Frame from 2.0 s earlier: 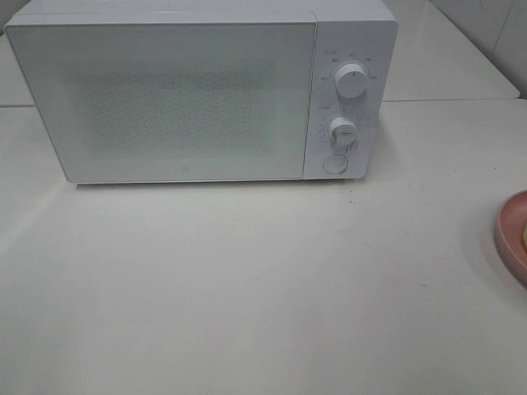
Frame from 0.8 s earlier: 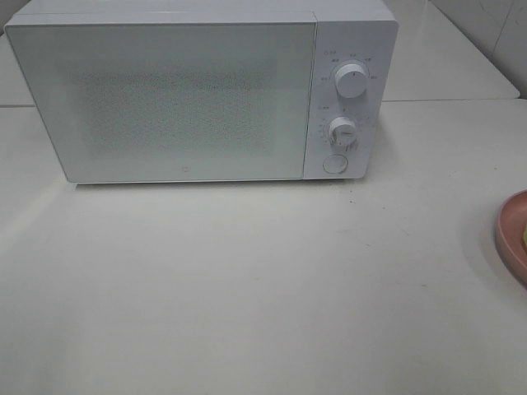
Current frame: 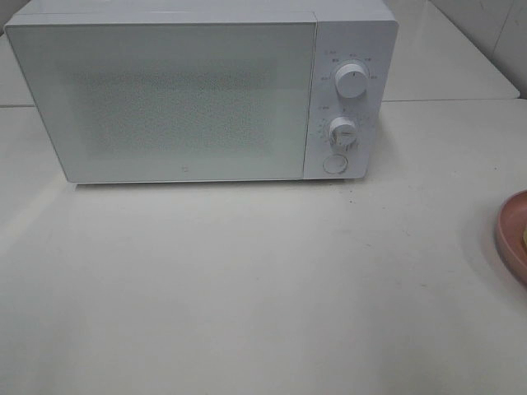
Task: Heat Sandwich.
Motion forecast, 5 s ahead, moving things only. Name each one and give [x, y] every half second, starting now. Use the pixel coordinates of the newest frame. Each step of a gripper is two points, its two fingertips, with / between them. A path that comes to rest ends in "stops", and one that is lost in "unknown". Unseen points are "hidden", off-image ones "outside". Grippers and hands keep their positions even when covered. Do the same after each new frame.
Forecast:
black robot gripper: outside outside [497, 74]/[502, 59] [481, 102]/[487, 88] [416, 132]/[422, 118] [379, 159]/[384, 146] [367, 179]/[372, 166] [373, 167]/[381, 154] [392, 160]/[395, 150] [392, 185]/[393, 178] [383, 193]/[384, 185]

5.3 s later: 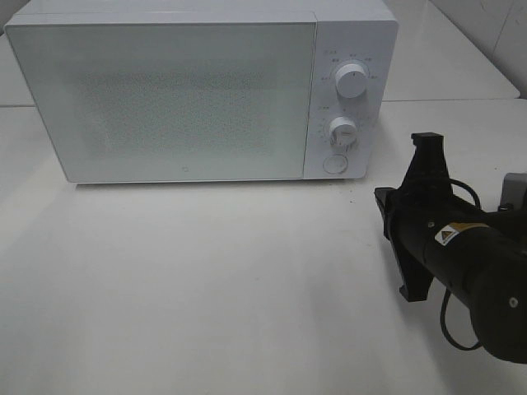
white microwave door: [171, 102] [171, 102] [171, 102] [171, 102] [171, 102] [171, 102] [144, 140] [111, 170] [103, 177] [94, 183] [94, 183]
black robot gripper: [377, 197]/[379, 189] [349, 183]/[351, 175] [337, 170]/[338, 164] [333, 164]/[335, 157] [333, 166]/[334, 160] [332, 167]/[333, 160] [332, 167]/[333, 160] [331, 167]/[333, 160] [330, 166]/[332, 159] [329, 165]/[330, 158] [324, 170]/[326, 164]

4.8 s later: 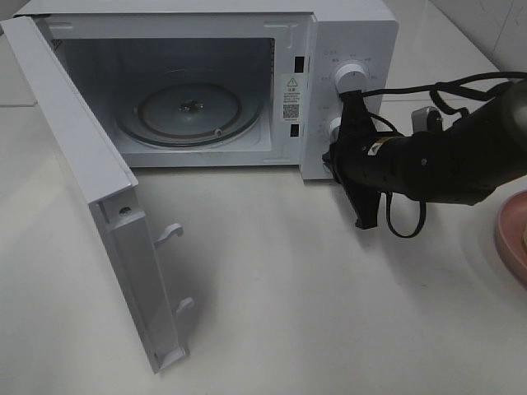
black robot gripper: [324, 163]/[325, 156] [326, 187]/[331, 180] [348, 225]/[354, 219] [396, 245]/[404, 238] [452, 248]/[465, 238] [467, 254]/[485, 242] [470, 261]/[494, 246] [471, 270]/[498, 252] [474, 277]/[499, 260] [498, 274]/[511, 260] [507, 272]/[515, 260]

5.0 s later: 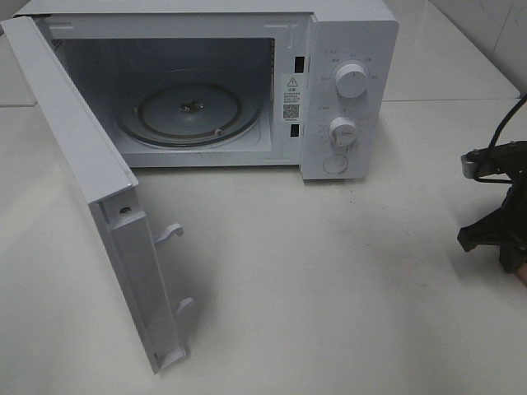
pink plate with sandwich: [522, 237] [525, 232] hidden hidden [522, 207] [501, 213] [467, 218] [418, 217] [370, 216] [326, 201] [299, 191]
black robot gripper: [507, 272]/[515, 260] [520, 272]/[525, 259] [525, 262]/[525, 250] [524, 255]/[525, 244] [503, 258]/[507, 244] [484, 267]/[488, 250] [460, 276]/[463, 257] [427, 284]/[430, 262] [395, 291]/[397, 267] [368, 269]/[370, 247] [355, 248]/[358, 229]

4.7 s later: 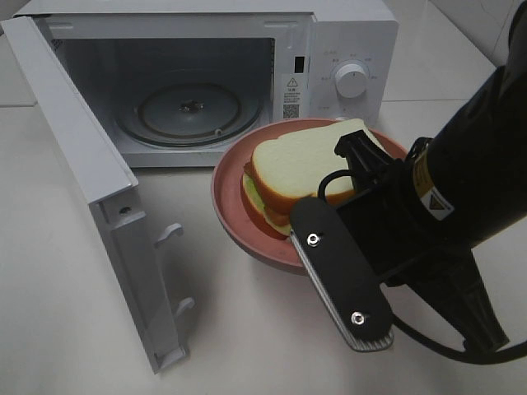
pink plate with sandwich: [314, 196] [290, 188] [262, 182] [236, 171] [211, 152] [193, 142] [190, 130] [193, 117] [193, 110] [193, 105] [195, 108]
black robot gripper: [362, 259]/[366, 239] [350, 241]/[353, 222] [313, 233]/[316, 215] [278, 219]/[281, 202] [245, 195]/[247, 180] [219, 181]/[222, 167] [209, 165]/[211, 151] [208, 148]/[210, 135] [206, 140]/[208, 128] [205, 134]/[207, 122] [207, 140]/[209, 125]

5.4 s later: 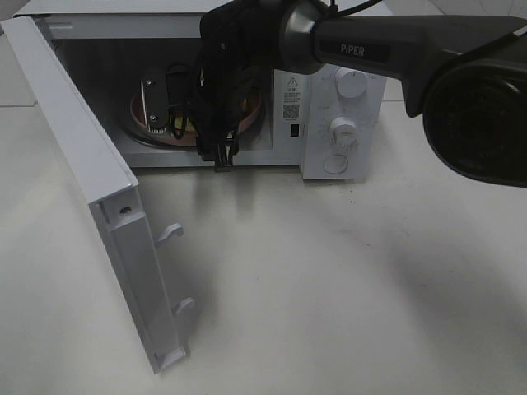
black robot gripper: [207, 151]/[209, 123] [211, 154]/[212, 123] [221, 158]/[224, 125] [234, 163]/[238, 127] [249, 169]/[256, 131] [274, 177]/[285, 140] [323, 200]/[339, 164] [394, 244]/[416, 205] outside outside outside

